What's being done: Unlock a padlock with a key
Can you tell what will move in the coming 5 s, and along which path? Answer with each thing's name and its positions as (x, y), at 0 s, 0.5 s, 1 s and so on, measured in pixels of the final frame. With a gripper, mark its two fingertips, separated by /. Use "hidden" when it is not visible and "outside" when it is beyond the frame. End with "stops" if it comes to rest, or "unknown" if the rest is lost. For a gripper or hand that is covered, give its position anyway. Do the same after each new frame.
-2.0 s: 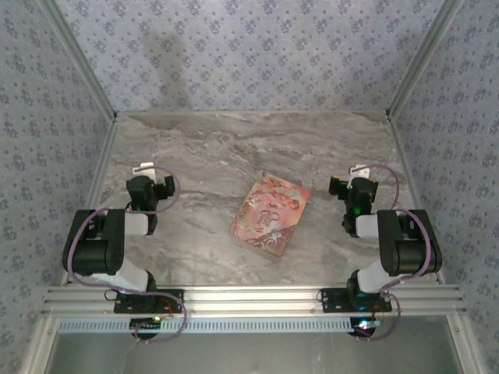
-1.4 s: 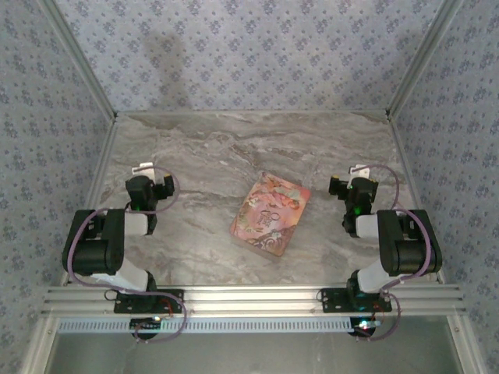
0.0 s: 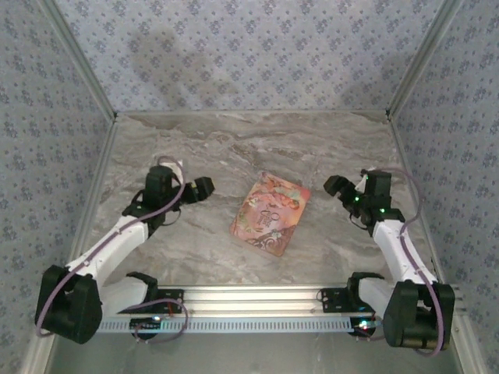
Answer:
pink illustrated box: (270, 216) (269, 212) (268, 207) (267, 204) (267, 204) (267, 204) (265, 201) (263, 193) (260, 185) stops
small blue padlock: hidden hidden hidden hidden (245, 224) (245, 224) (247, 222) (253, 216) (258, 210) stops
robot's left gripper: (195, 186)/(211, 181) (230, 217)/(246, 216) (243, 227)/(257, 227) (253, 229)/(270, 230) (212, 190)/(231, 185) (230, 177)/(246, 174) (227, 188)/(242, 185) (225, 188)/(240, 183) (218, 186)/(235, 181) (200, 201)/(216, 195) (194, 217)/(203, 212)
robot's right gripper: (328, 181)/(344, 195) (297, 198)/(312, 209) (276, 174)/(289, 182) (265, 165)/(282, 173) (301, 193)/(317, 203) (292, 210)/(306, 220) (288, 193)/(302, 204) (281, 162)/(293, 169) (282, 163)/(297, 171) (289, 165)/(304, 170) (285, 196)/(301, 197)

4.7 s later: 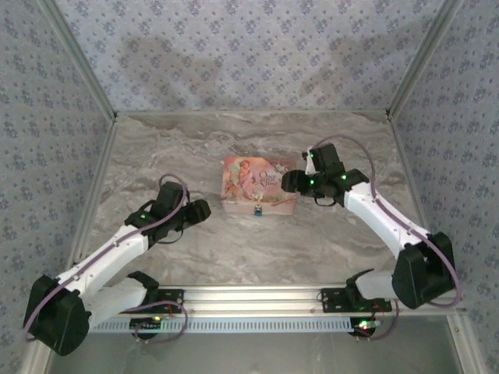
robot's left gripper: (193, 214)/(206, 208) (199, 208)/(207, 204) (205, 201)/(212, 199) (207, 205)/(211, 204) (210, 204)/(210, 204) (206, 185)/(206, 185) (242, 169)/(242, 169) (270, 177)/(270, 177) (273, 179)/(273, 179) (273, 177)/(273, 177) (258, 171)/(271, 170)
robot's right gripper: (284, 180)/(300, 184) (291, 198)/(307, 200) (295, 204)/(312, 206) (297, 205)/(314, 208) (299, 204)/(315, 207) (297, 201)/(313, 204) (278, 189)/(287, 187) (270, 186)/(277, 181) (266, 186)/(270, 183) (268, 185)/(269, 184) (271, 185)/(271, 185)

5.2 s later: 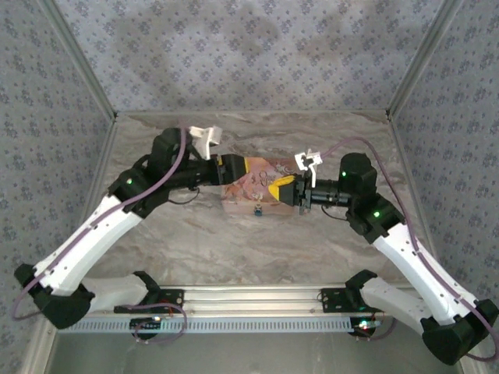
small silver key: hidden (250, 177) (255, 180) (265, 177) (265, 179) (265, 180) (266, 180) (266, 180) (266, 186) stops
robot's left gripper: (236, 166)/(248, 164) (239, 169)/(247, 169) (253, 168)/(254, 171) (267, 169)/(263, 168) (268, 169)/(264, 168) (267, 170)/(266, 170) (266, 169)/(266, 169) (266, 171)/(266, 171) (266, 176)/(266, 176) (268, 182)/(268, 182) (268, 180)/(268, 180)
robot's right gripper: (269, 185)/(269, 185) (261, 192)/(261, 191) (262, 195)/(262, 194) (261, 186)/(261, 185) (265, 176)/(265, 176) (266, 177)/(266, 176) (268, 178)/(268, 177) (269, 178)/(269, 177) (274, 177)/(275, 169) (273, 176)/(274, 169) (270, 180)/(270, 175)

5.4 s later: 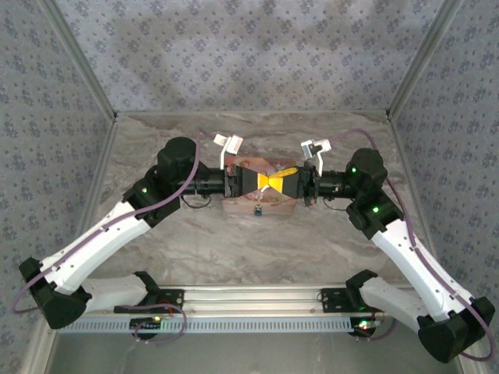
small silver key: (265, 187) (263, 185) (274, 182) (269, 176) (264, 170) hidden hidden hidden hidden hidden hidden
robot's left gripper: (267, 179)/(267, 179) (262, 174)/(264, 174) (248, 166)/(254, 162) (253, 167)/(259, 157) (261, 165)/(265, 155) (264, 162)/(265, 158) (262, 160)/(262, 160) (253, 158)/(253, 158) (267, 153)/(267, 153) (279, 148)/(279, 148) (281, 147)/(281, 147)
robot's right gripper: (269, 179)/(269, 179) (268, 180)/(268, 180) (275, 173)/(275, 172) (272, 162)/(272, 161) (265, 164)/(265, 164) (259, 170)/(259, 169) (257, 176)/(263, 167) (281, 171)/(291, 164) (282, 159)/(285, 159) (277, 160)/(277, 158) (277, 159)/(277, 158)

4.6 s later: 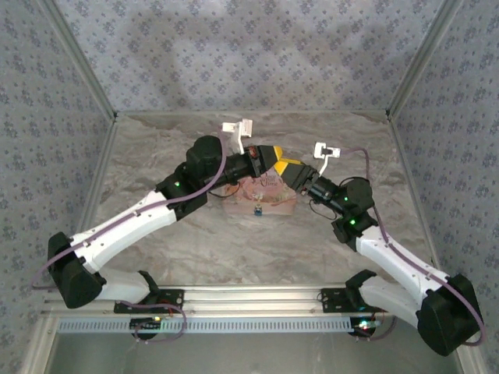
robot's left gripper: (280, 149)/(280, 149) (280, 148)/(281, 147) (270, 152)/(277, 151) (273, 155)/(277, 155) (274, 156)/(274, 156) (273, 155)/(273, 155) stops

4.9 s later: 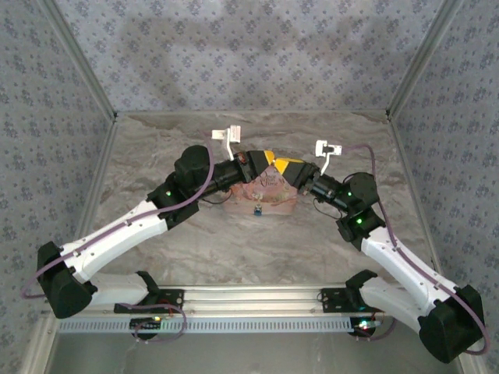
small blue padlock: (258, 210) (258, 210) (258, 210) (258, 210) (258, 210) (258, 210) (260, 209) (264, 207) (267, 207) (269, 205) (265, 203)
small silver key: (274, 161) (274, 161) (287, 163) (299, 165) hidden hidden hidden hidden hidden hidden hidden
robot's left gripper: (272, 153)/(272, 153) (271, 154)/(271, 154) (256, 160)/(265, 157) (233, 204)/(247, 200) (231, 217)/(252, 211) (234, 218)/(255, 215) (246, 214)/(267, 215) (260, 210)/(279, 213) (265, 208)/(281, 214) (267, 210)/(281, 217) (265, 205)/(282, 209)
robot's right gripper: (277, 159)/(277, 159) (277, 160)/(278, 160) (287, 159)/(287, 159) (303, 164)/(304, 164) (306, 148)/(307, 148) (296, 136)/(297, 136) (294, 143)/(295, 143) (289, 145)/(290, 145) stops

